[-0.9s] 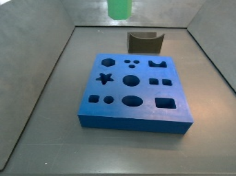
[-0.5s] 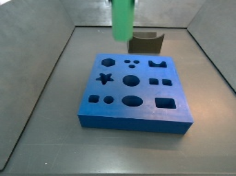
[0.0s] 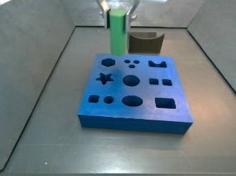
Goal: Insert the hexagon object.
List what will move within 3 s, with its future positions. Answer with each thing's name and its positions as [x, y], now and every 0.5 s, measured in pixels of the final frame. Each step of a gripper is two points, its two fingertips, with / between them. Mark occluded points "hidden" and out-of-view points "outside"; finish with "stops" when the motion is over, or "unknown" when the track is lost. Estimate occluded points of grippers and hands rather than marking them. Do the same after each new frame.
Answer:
green hexagonal peg: [118, 32] [109, 40] [107, 44] [109, 46] [105, 51] [101, 56] [98, 58]
blue shape-sorting board: [135, 91] [135, 91] [135, 91] [134, 92] [130, 93] [127, 94] [124, 95]
robot gripper: [107, 28]/[128, 31] [99, 36]/[116, 40] [98, 39]/[113, 45] [100, 41]/[115, 47] [97, 48]/[111, 53] [93, 54]/[108, 60] [91, 58]/[105, 64]

